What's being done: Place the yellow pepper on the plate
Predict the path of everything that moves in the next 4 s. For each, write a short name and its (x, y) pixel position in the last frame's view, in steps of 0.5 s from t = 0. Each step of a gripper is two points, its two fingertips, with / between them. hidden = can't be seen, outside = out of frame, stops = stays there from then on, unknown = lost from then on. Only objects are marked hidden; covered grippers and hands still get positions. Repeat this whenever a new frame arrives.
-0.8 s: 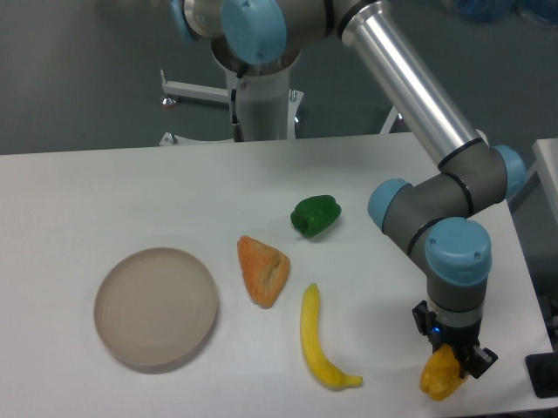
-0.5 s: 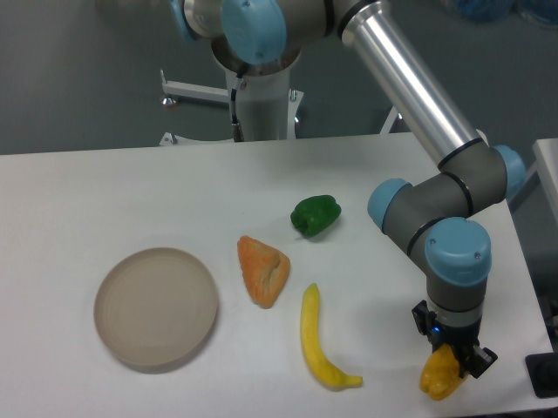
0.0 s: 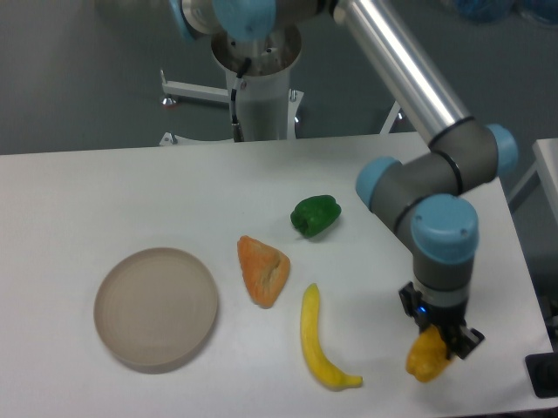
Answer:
yellow pepper: (428, 354) (360, 303) (266, 282) (191, 281) (166, 285) (162, 288) stops
gripper: (451, 357)/(435, 343) (384, 298)/(368, 285) (281, 274)/(267, 263) (202, 271)/(188, 261) (176, 275)/(164, 265) (171, 281)/(159, 271) (177, 288)/(146, 261) (226, 278)/(189, 253) (327, 281)/(289, 252)

